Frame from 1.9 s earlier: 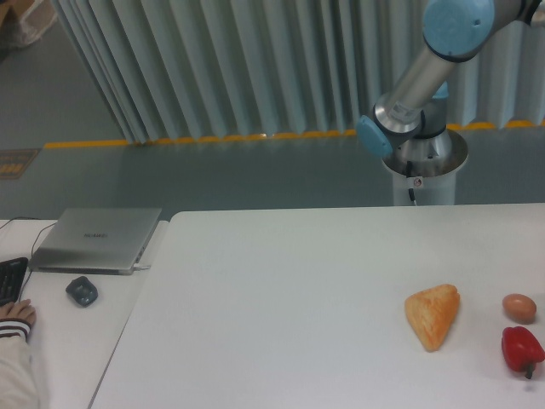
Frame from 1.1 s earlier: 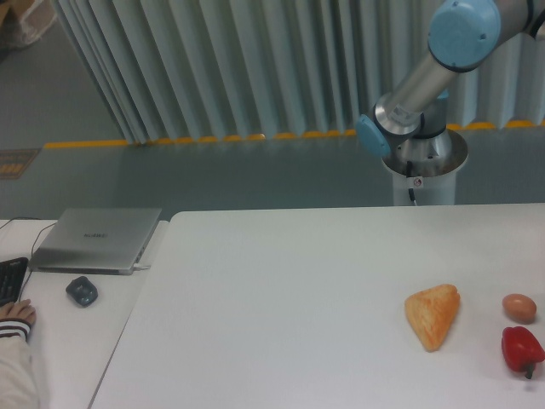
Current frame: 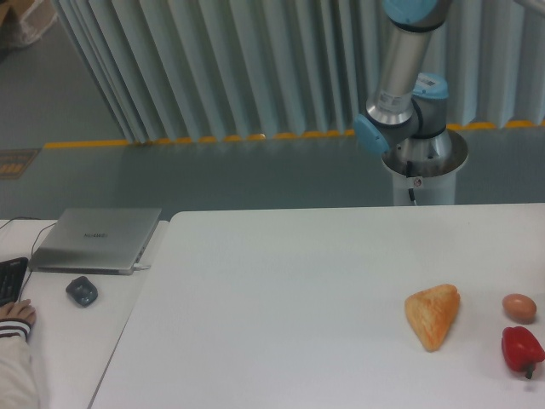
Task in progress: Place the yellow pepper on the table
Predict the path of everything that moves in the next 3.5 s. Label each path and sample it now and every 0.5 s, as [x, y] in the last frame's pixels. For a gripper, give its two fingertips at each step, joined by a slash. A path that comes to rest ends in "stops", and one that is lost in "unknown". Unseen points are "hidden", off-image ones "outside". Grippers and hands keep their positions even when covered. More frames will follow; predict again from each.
yellow bell pepper: hidden [542, 229] [509, 223] [516, 242] [522, 261] [527, 276] stops
gripper: outside outside [527, 233]/[515, 224] [534, 267]/[520, 257] [543, 290]/[512, 267] outside/[515, 248] outside/[536, 236] outside

